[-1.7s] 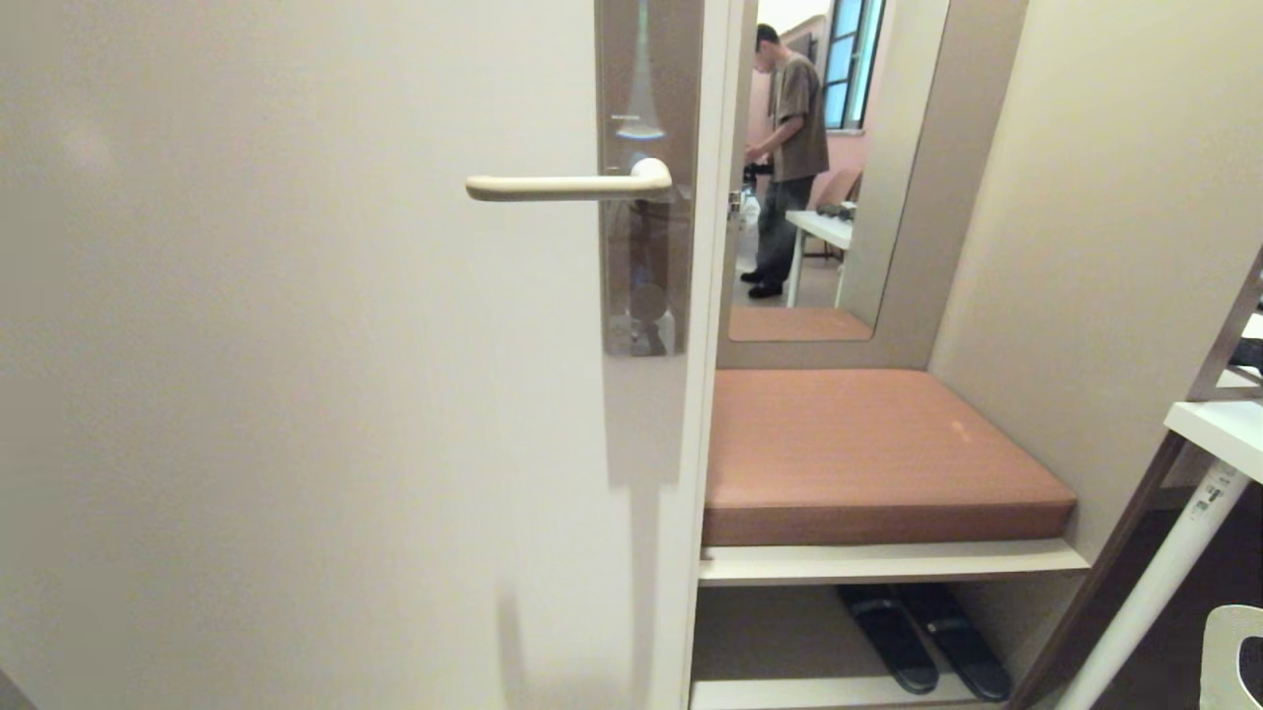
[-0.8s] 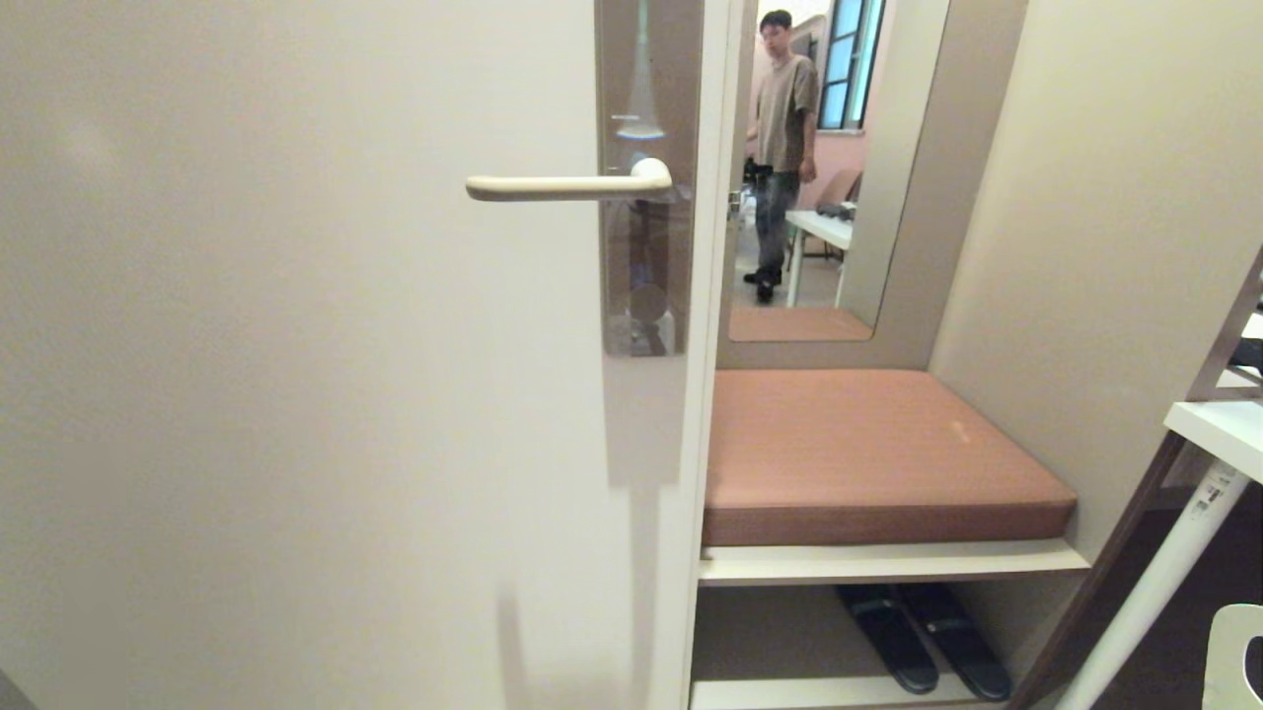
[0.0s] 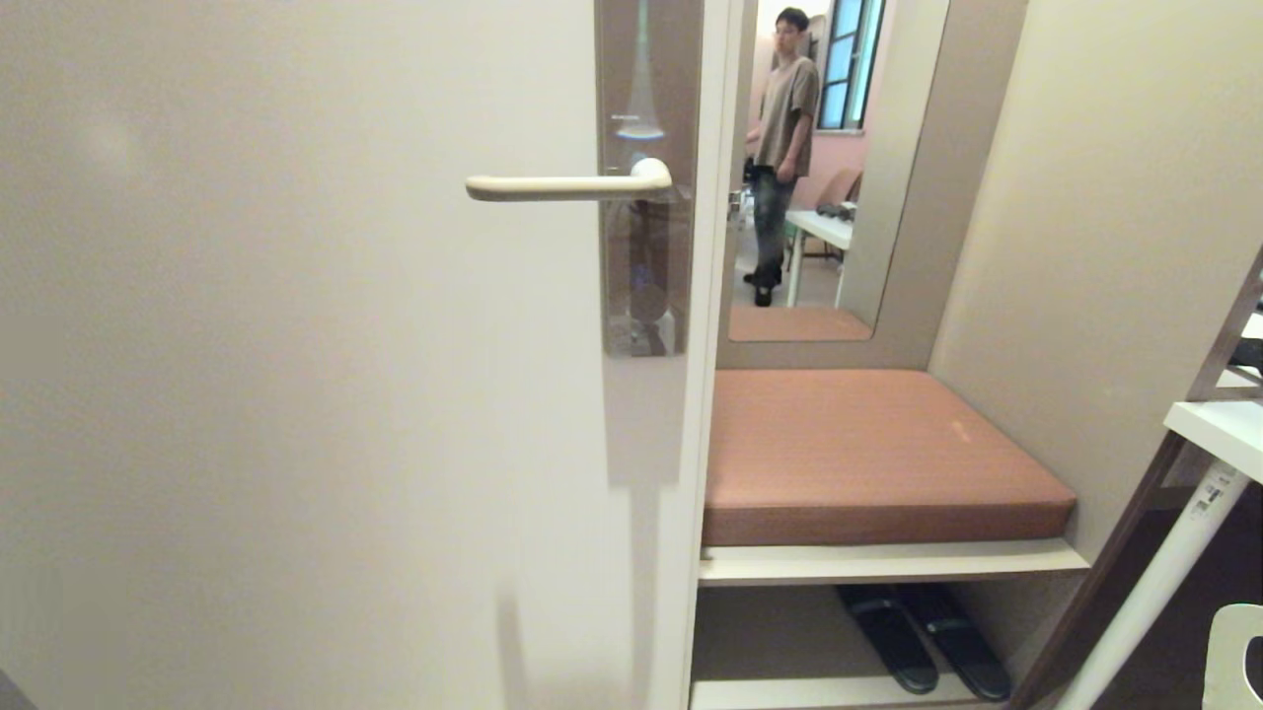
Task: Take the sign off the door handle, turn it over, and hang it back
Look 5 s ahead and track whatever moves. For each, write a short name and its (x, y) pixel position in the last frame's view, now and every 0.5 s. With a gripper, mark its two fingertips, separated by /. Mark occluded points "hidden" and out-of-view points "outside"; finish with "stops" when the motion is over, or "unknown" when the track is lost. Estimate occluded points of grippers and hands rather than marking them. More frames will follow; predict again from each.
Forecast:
white door hanger sign: (1235, 665) (1235, 665) (1235, 665) (1235, 665) (1235, 665) (1235, 665) (1235, 665) (1235, 665) (1235, 665) (1255, 682) hidden

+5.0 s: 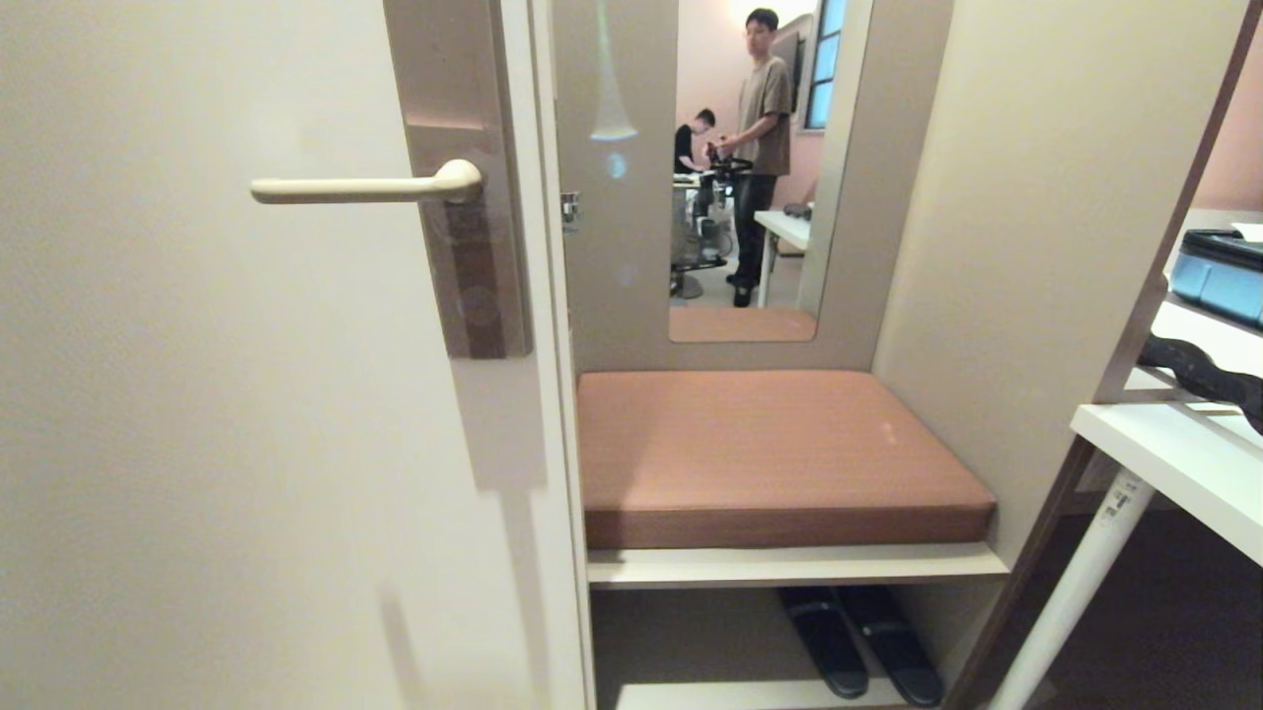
white door hanger sign: hidden hidden hidden (1222, 461) (1172, 438) (1107, 337) (1046, 277) (1008, 232) (937, 225) (875, 228) (860, 222)
robot's left gripper: outside outside (174, 560)/(175, 562) (389, 495)/(391, 497) (493, 507)/(495, 509) (648, 476)/(650, 478) (734, 427)/(736, 429) (729, 418)/(787, 450) (722, 373)/(843, 424) (719, 378)/(858, 433) (716, 365)/(865, 411)
robot's right gripper: outside outside outside outside (1221, 403)/(1221, 401) (1144, 324)/(1143, 321) (1067, 242)/(1065, 240) (1037, 183)/(1035, 182) (968, 185)/(967, 184) (908, 187)/(906, 186) (916, 115)/(914, 116)

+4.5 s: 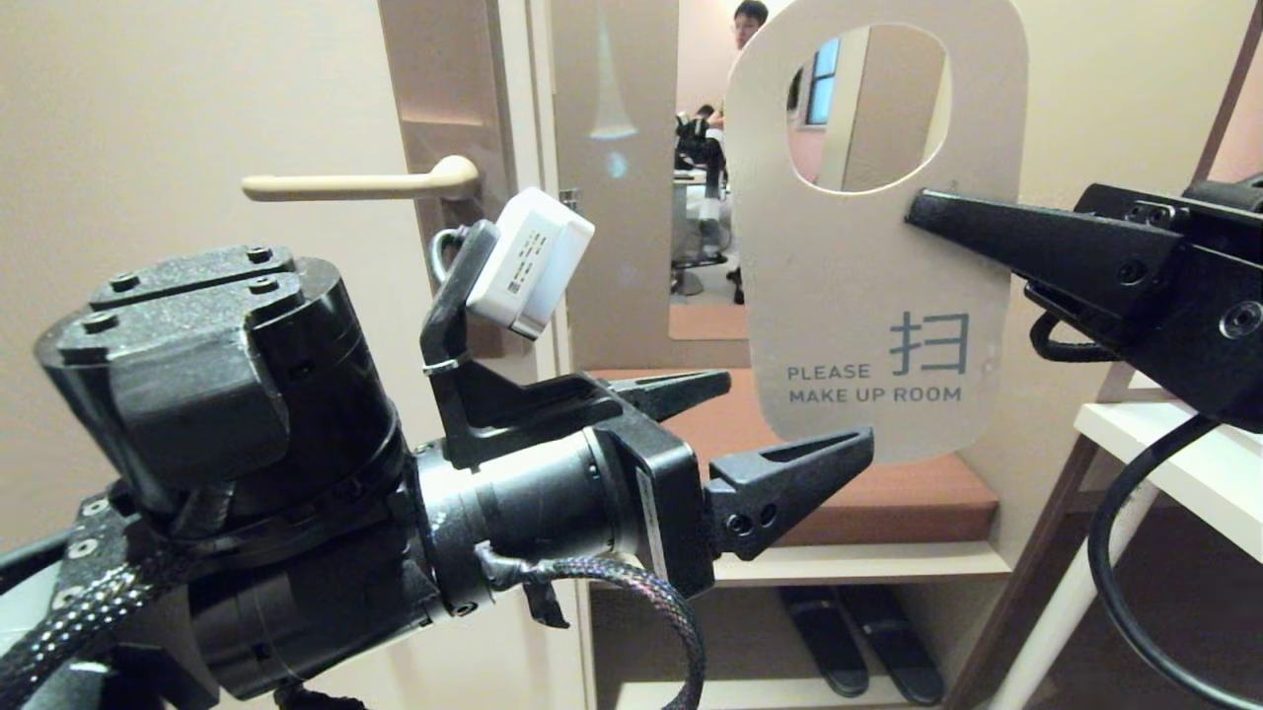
white door hanger sign: (876, 229) (861, 222) (847, 215) (834, 211) (860, 239) (877, 280) (886, 285) (880, 296) (907, 305) (854, 320) (821, 334)
robot's left gripper: (719, 378)/(858, 433) (716, 366)/(865, 414) (714, 354)/(867, 395) (720, 350)/(879, 385) (744, 382)/(920, 441) (764, 400)/(957, 477) (774, 418)/(920, 485) (849, 455)/(855, 458) (855, 456)/(861, 459) (852, 453)/(858, 456) (838, 465)/(844, 468)
robot's right gripper: (910, 189)/(908, 188) (913, 125)/(911, 125) (890, 113)/(888, 114) (873, 169)/(871, 169) (902, 201)/(899, 201) (919, 269)/(915, 269) (937, 268)/(932, 267) (924, 311)/(920, 310) (898, 377)/(894, 375) (923, 386)/(851, 342) (970, 361)/(876, 317)

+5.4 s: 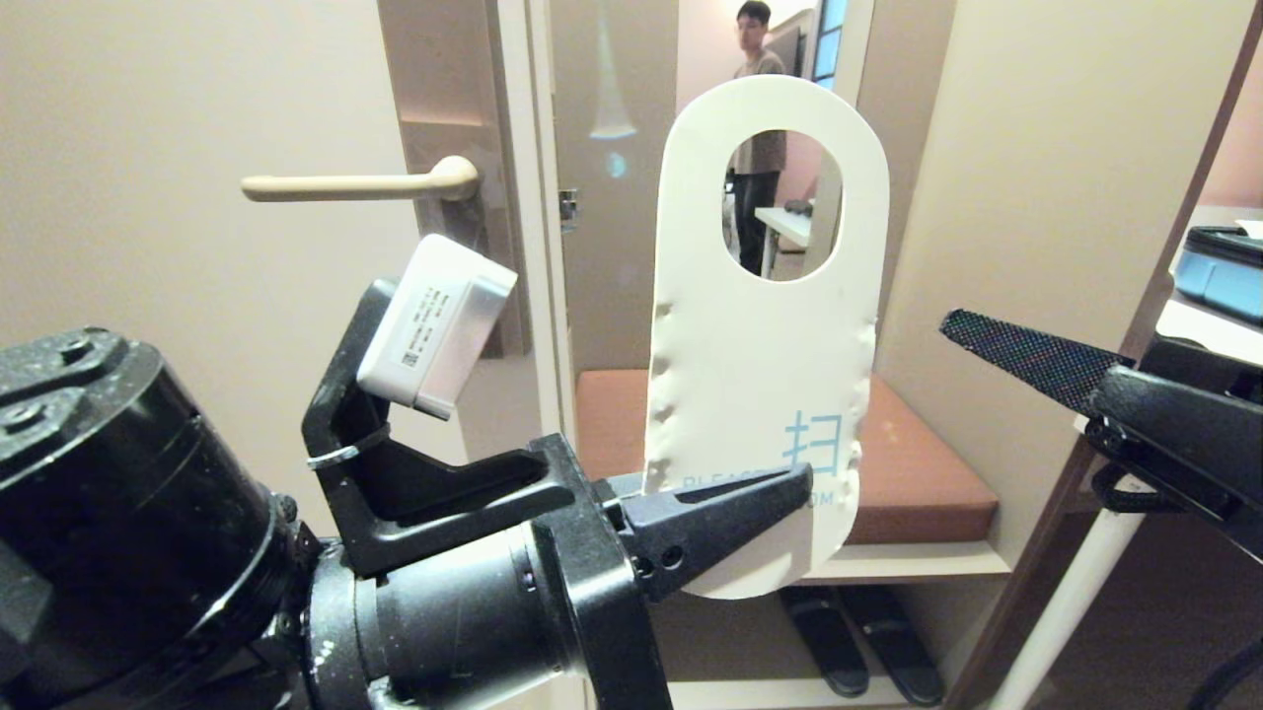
white door hanger sign: (764, 339) (690, 300) (602, 264) (530, 275) (510, 282) (494, 299) (480, 293) (470, 290) (460, 297) (429, 316) (365, 311)
robot's left gripper: (790, 464)/(795, 466) (727, 423)/(731, 425) (655, 384)/(659, 386) (585, 386)/(588, 387) (572, 391)/(575, 392) (558, 411)/(560, 413) (545, 402)/(547, 403) (533, 393)/(536, 394) (526, 393)/(529, 394) (500, 400)/(503, 402) (419, 390)/(422, 391)
robot's right gripper: (1095, 366)/(943, 307) (1084, 387)/(1069, 378) (1029, 373)/(1029, 371) (1094, 469)/(1095, 468) (1159, 514)/(1160, 513) (1213, 662)/(1215, 661) outside outside outside stops

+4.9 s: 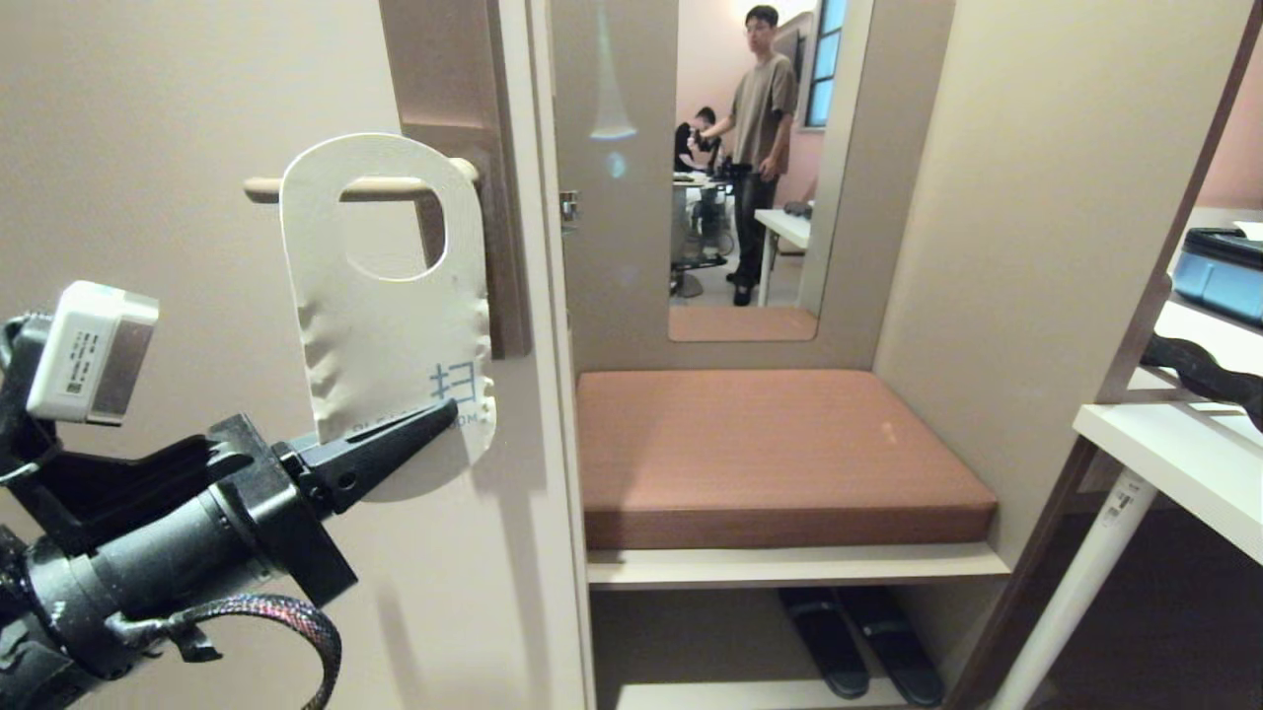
white door hanger sign: (389, 318) (300, 293) (216, 270) (165, 265) (172, 276) (205, 284) (238, 281) (268, 266) (298, 270) (319, 288) (338, 284)
robot's left gripper: (442, 401)/(445, 403) (346, 361)/(348, 362) (280, 343)/(283, 343) (235, 337)/(238, 337) (226, 347)/(229, 346) (258, 346)/(261, 346) (282, 346)/(285, 345) (322, 317)/(326, 317) (336, 327)/(339, 328) (354, 351)/(358, 352) (398, 358)/(401, 358)

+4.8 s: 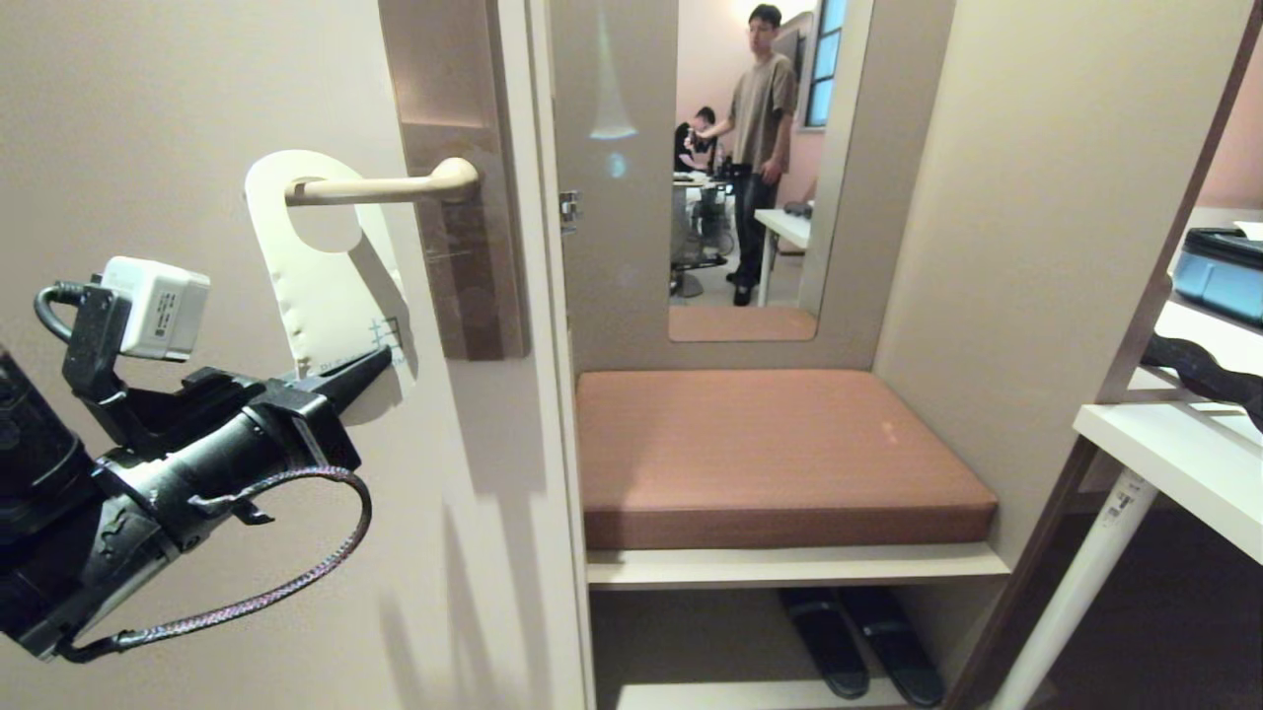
white door hanger sign: (326, 290) (357, 276) (385, 265) (389, 267) (391, 269) stops
robot's left gripper: (383, 355)/(386, 356) (412, 353)/(415, 354) (419, 331)/(422, 331) (428, 334)/(430, 334) (428, 334)/(431, 335) (407, 329)/(452, 338) (384, 316)/(465, 332) (354, 334)/(450, 355) (315, 335)/(420, 358) (304, 342)/(390, 360) (346, 349)/(350, 350)

